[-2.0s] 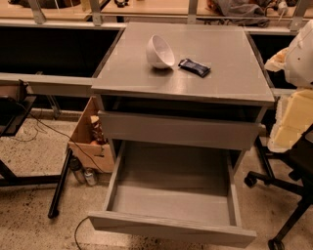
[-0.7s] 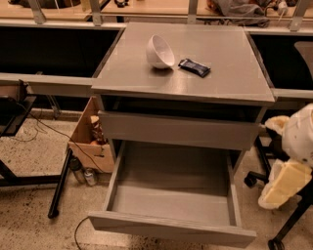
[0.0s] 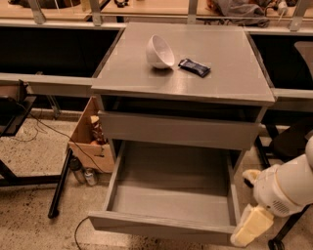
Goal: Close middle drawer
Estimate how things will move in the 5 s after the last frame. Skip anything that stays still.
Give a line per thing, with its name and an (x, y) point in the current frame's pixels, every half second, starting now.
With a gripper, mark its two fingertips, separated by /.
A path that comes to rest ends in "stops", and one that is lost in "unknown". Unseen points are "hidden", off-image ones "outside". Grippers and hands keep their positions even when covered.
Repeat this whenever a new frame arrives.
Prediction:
gray wooden drawer: (173, 191) (173, 191) (173, 191) (173, 191) (173, 191) (173, 191) (173, 191) (173, 191) (173, 189) (173, 186) (173, 183)
robot gripper: (236, 242)/(245, 174) (223, 248)/(236, 193) (222, 248)/(235, 199) (221, 248)/(234, 215) (222, 248)/(233, 245) outside outside outside outside outside (216, 241)/(218, 245)

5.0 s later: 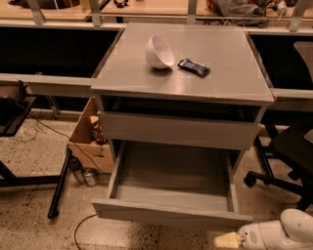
gray wooden drawer: (173, 183) (173, 177) (174, 171) (174, 167) (174, 165) (174, 163) (174, 162) (174, 159) (175, 156) (175, 153) (175, 151)
robot gripper: (216, 241)/(218, 245) (209, 224)/(211, 228) (205, 212)/(206, 216) (203, 204)/(204, 208) (200, 198)/(201, 201) (198, 192)/(199, 196) (197, 186)/(198, 189) (194, 180)/(195, 184) (191, 174)/(192, 178) (185, 169)/(186, 173) (182, 166)/(183, 169)

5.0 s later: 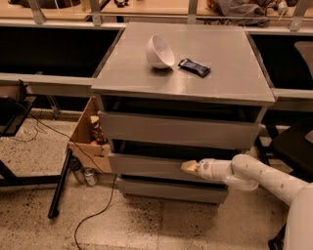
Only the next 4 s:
robot gripper: (182, 166)/(183, 169) (181, 164)/(182, 168) (180, 164)/(181, 168) (183, 163)/(184, 167) (185, 162)/(186, 165) (187, 163)/(188, 167) (190, 169)/(191, 173) (196, 178)/(197, 182) (204, 186)/(205, 190)

